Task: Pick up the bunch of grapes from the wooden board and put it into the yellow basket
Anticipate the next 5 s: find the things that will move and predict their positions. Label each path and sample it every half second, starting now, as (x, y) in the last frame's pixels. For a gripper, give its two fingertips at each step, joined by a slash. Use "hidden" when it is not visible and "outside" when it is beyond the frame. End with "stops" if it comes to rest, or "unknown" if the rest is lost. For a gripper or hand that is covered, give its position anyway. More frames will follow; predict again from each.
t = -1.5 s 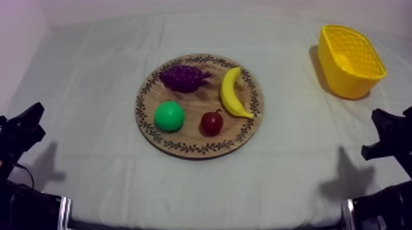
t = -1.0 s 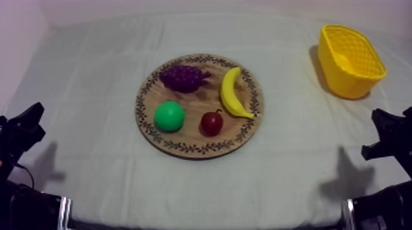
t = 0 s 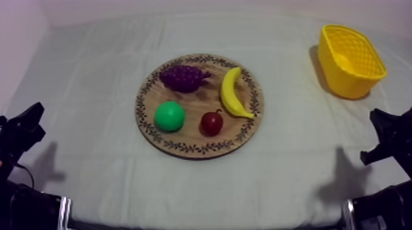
robot's right gripper: (376, 118)/(377, 118) (376, 118)/(376, 117) (386, 93)/(387, 93) (382, 43)/(383, 43) outside outside outside (212, 14)/(212, 14) (204, 31)/(208, 23) (204, 45)/(214, 20) (203, 56)/(213, 31)

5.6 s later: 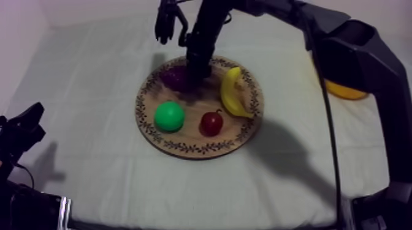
purple bunch of grapes: (183, 78) (181, 80) (192, 52) (249, 31) (305, 9) (339, 10) (357, 25) (357, 40) (352, 52) (347, 62) (348, 63)
robot's right gripper: (196, 79)/(204, 56) (191, 92)/(197, 73) (201, 67)/(208, 49) (237, 29)/(247, 11) (291, 9)/outside (338, 15)/(358, 9) (351, 31)/(373, 31) (346, 49)/(367, 48) (341, 57)/(361, 56) (342, 55)/(367, 53) (358, 46)/(381, 44)

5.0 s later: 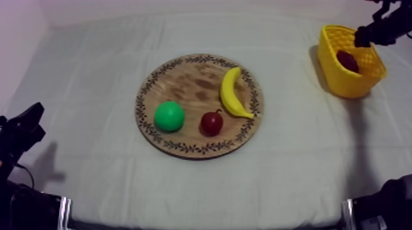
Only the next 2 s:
robot's right gripper: (358, 46)/(381, 44) (373, 49)/(396, 45) (374, 77)/(396, 71) (375, 100)/(394, 95) (379, 114)/(383, 113)

